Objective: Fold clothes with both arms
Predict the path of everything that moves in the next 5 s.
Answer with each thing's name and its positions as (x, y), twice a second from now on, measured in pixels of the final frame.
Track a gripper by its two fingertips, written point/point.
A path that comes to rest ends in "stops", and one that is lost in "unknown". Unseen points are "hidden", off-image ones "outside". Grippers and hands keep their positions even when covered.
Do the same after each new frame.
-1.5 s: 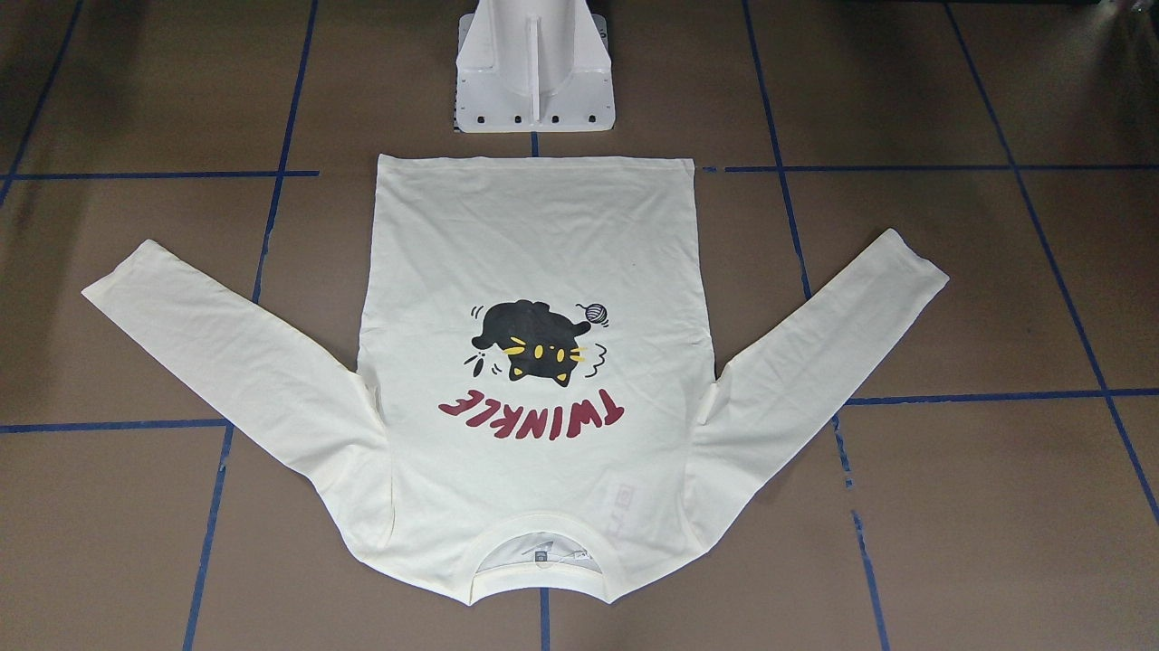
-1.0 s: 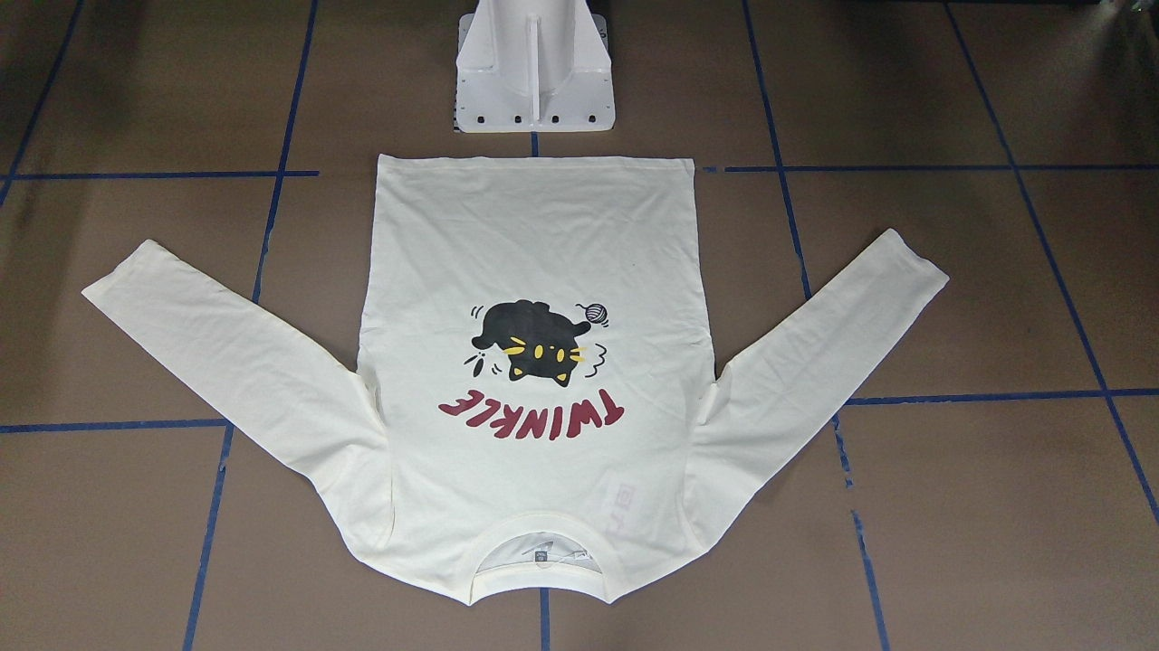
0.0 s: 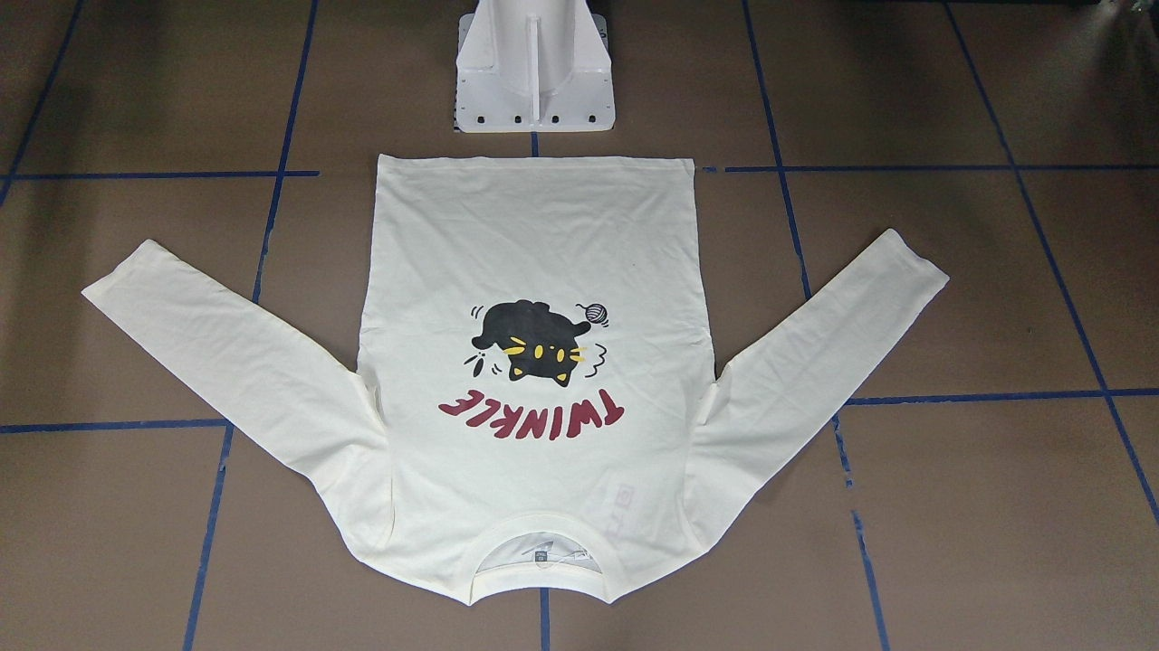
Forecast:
robot's right gripper: outside outside (58, 299)/outside (112, 292)/(68, 295) (115, 293)/(74, 295) (114, 294)/(74, 296) (108, 298)/(84, 298) (110, 297)/(109, 297) (119, 287)/(118, 287) (159, 297)/(159, 297) (245, 301)/(245, 301)

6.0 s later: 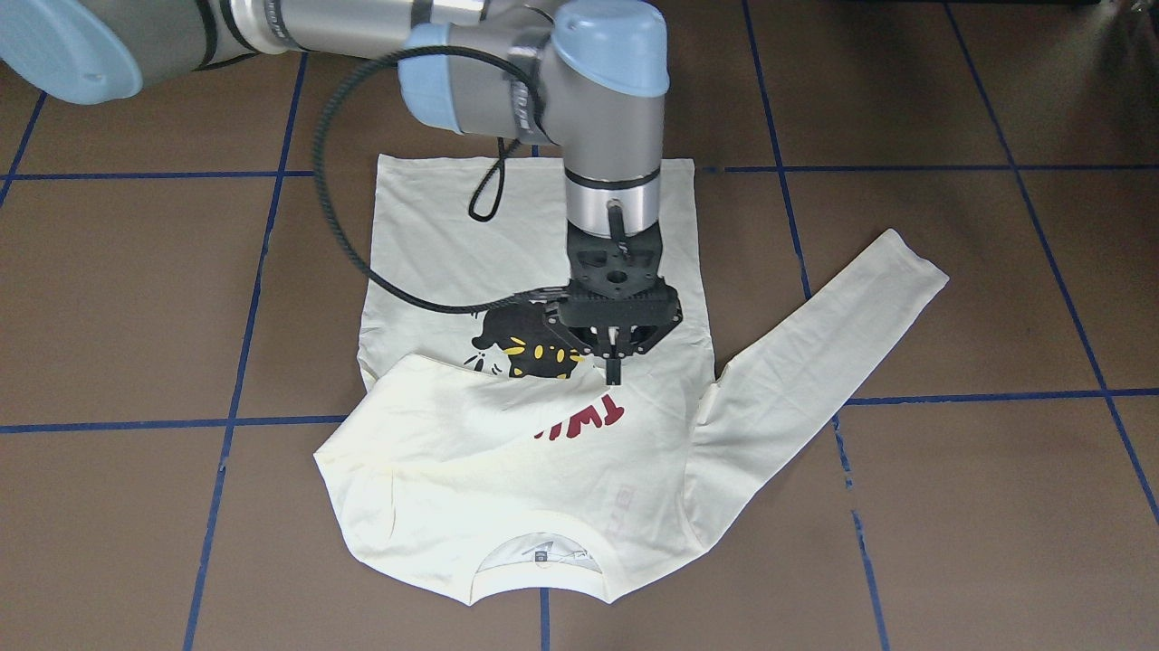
robot's left gripper: outside outside outside outside (1083, 297)/(1013, 251) (986, 290)/(926, 254) (948, 282)/(894, 250) (921, 269)/(873, 236) (917, 262)/(874, 231) (899, 258)/(893, 254) (893, 268)/(892, 268)
robot's right gripper: (638, 388)/(637, 388) (698, 384)/(695, 384) (733, 393)/(663, 390) (600, 435)/(509, 427) (295, 445)/(198, 451) (108, 383)/(11, 397) (68, 339)/outside (57, 332)/outside (52, 322)/outside stops

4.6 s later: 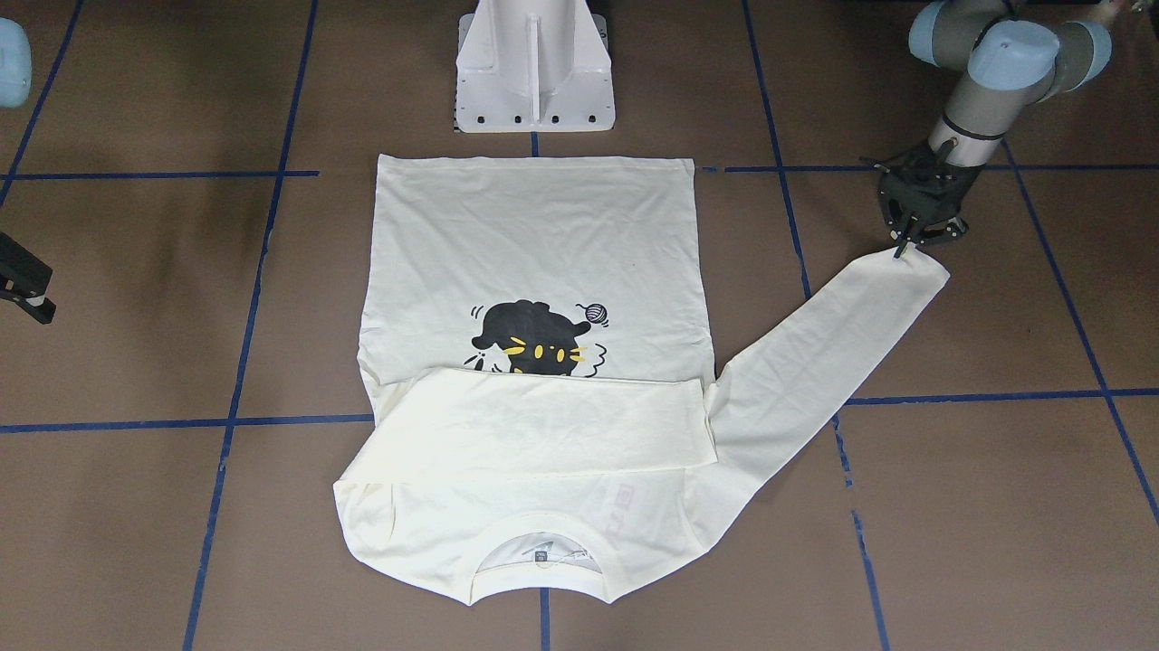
cream long-sleeved cat shirt: (569, 376) (565, 379) (560, 382) (548, 382) (540, 382) stops
robot's left gripper: (895, 257)/(894, 256) (894, 285)/(892, 285) (839, 337)/(837, 336) (691, 377)/(688, 376) (520, 386)/(518, 386) (451, 380)/(449, 379) (409, 368)/(372, 357) (489, 405)/(417, 367) (607, 371)/(540, 330) (718, 288)/(651, 257) (713, 221)/(659, 206)
robot's right gripper: (50, 317)/outside (49, 317)/outside (48, 320)/outside (46, 321)/outside (37, 322)/outside (35, 323)/outside (39, 326)/outside (89, 327)/outside (181, 298)/(103, 304) (307, 215)/(244, 215) (363, 154)/(312, 151)

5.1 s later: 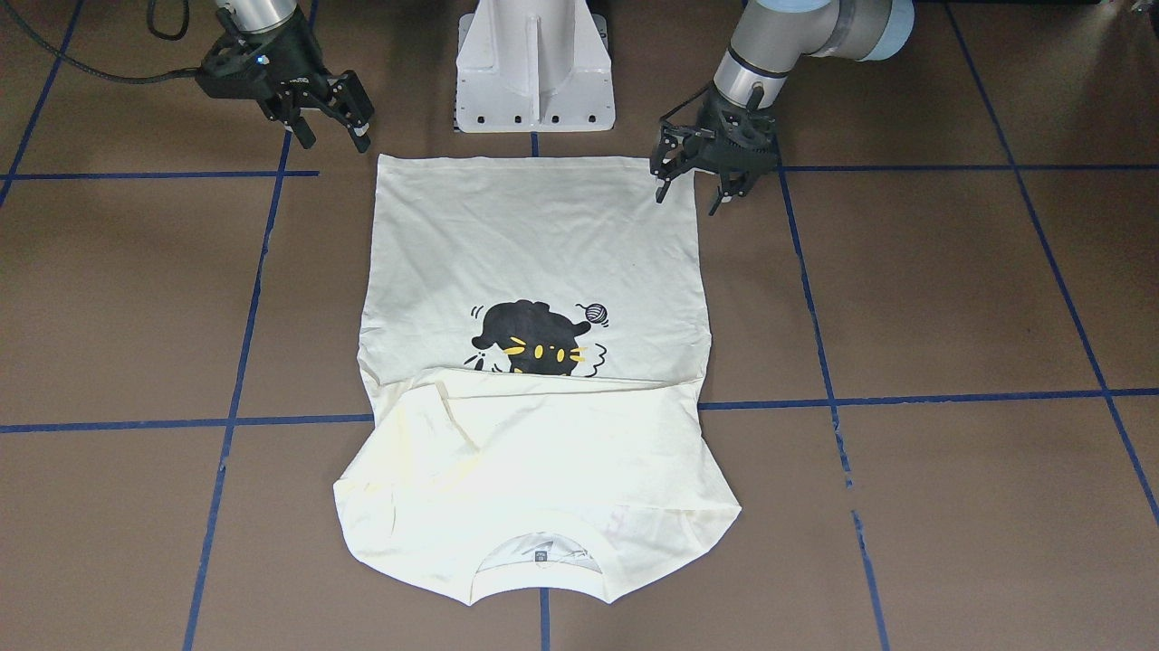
robot's left gripper: (709, 215)/(659, 202) (700, 179)/(664, 174) (697, 162)/(665, 159) (693, 158)/(664, 156) (695, 158)/(666, 157) (694, 159)/(666, 159) (695, 165)/(669, 166) (688, 171)/(679, 171) (683, 171)/(682, 171) (680, 172)/(679, 172) (674, 176)/(672, 176)
robot's right gripper: (365, 150)/(314, 147) (370, 138)/(318, 135) (370, 138)/(318, 135) (370, 138)/(318, 135) (370, 139)/(318, 135) (369, 140)/(317, 136) (370, 140)/(317, 136) (369, 140)/(316, 136) (368, 141)/(315, 137) (360, 152)/(316, 145) (376, 162)/(345, 156)

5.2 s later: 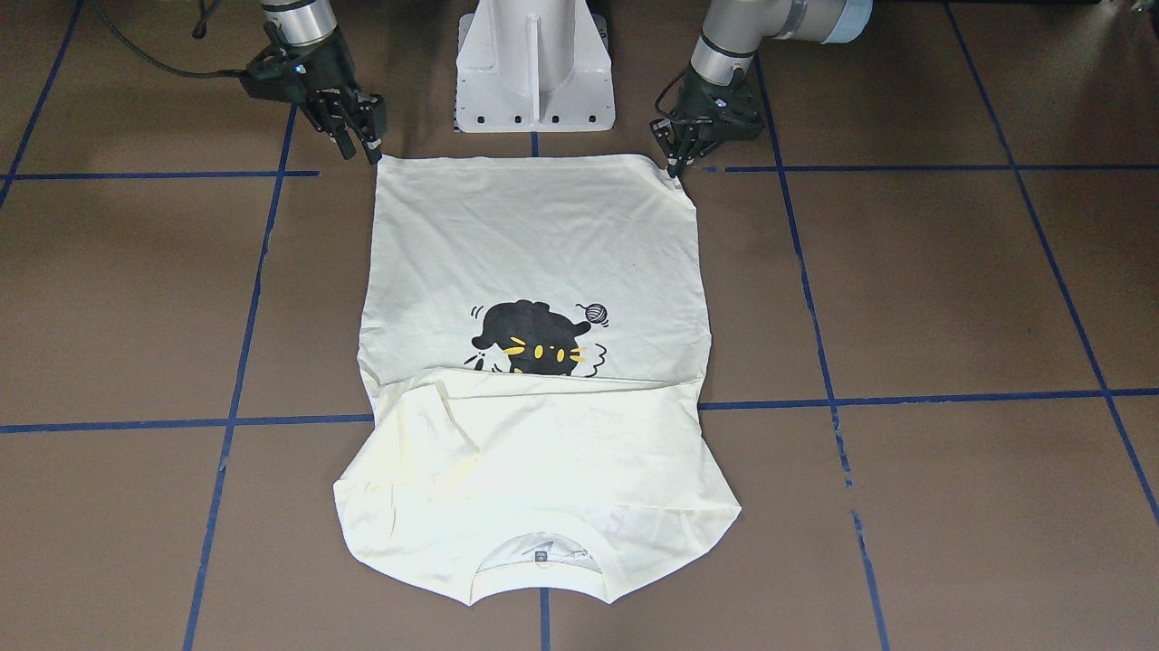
cream long-sleeved cat shirt: (536, 382) (536, 382) (535, 380) (535, 377) (531, 368) (524, 350) (517, 332) (514, 332) (517, 354) (518, 365) (518, 365)
robot's left gripper: (673, 178)/(672, 178) (673, 180)/(672, 180) (674, 181)/(672, 181) (673, 180)/(672, 180) (673, 121)/(672, 120) (684, 30)/(682, 30) (688, 127)/(686, 127) (691, 273)/(689, 273) (698, 376)/(696, 376) (694, 404)/(692, 403) (692, 389)/(665, 385)
robot's right gripper: (379, 161)/(354, 157) (384, 165)/(360, 161) (398, 169)/(377, 165) (390, 168)/(389, 168) (371, 103)/(370, 103) (335, 31)/(334, 30) (309, 96)/(308, 96) (292, 230)/(291, 229) (312, 341)/(310, 340) (312, 425)/(310, 424) (321, 433)/(302, 425)

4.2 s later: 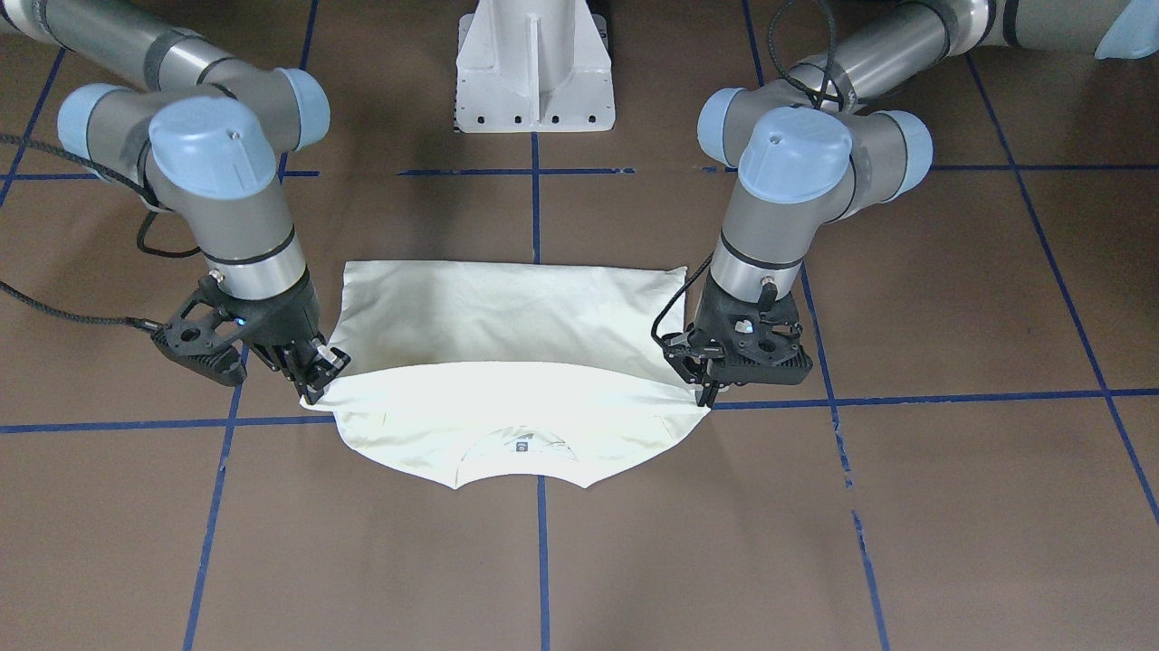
cream long-sleeved cat shirt: (518, 365) (518, 365) (518, 365) (518, 365) (519, 366) (519, 367) (529, 374) (565, 403) (595, 431) (614, 458) (625, 474)
robot's left gripper: (703, 401)/(700, 401) (683, 394)/(679, 394) (714, 377)/(667, 365) (737, 319)/(677, 296) (697, 293)/(656, 279) (683, 290)/(666, 284) (693, 303)/(691, 303) (769, 425)/(767, 425) (772, 575)/(770, 575) (848, 607)/(798, 595) (885, 572)/(802, 544)
robot's right gripper: (316, 393)/(314, 392) (311, 430)/(308, 429) (336, 427)/(293, 413) (347, 410)/(280, 394) (347, 410)/(281, 393) (347, 410)/(280, 394) (347, 410)/(280, 393) (348, 410)/(281, 394) (347, 411)/(280, 395) (385, 407)/(320, 391) (457, 421)/(413, 408)

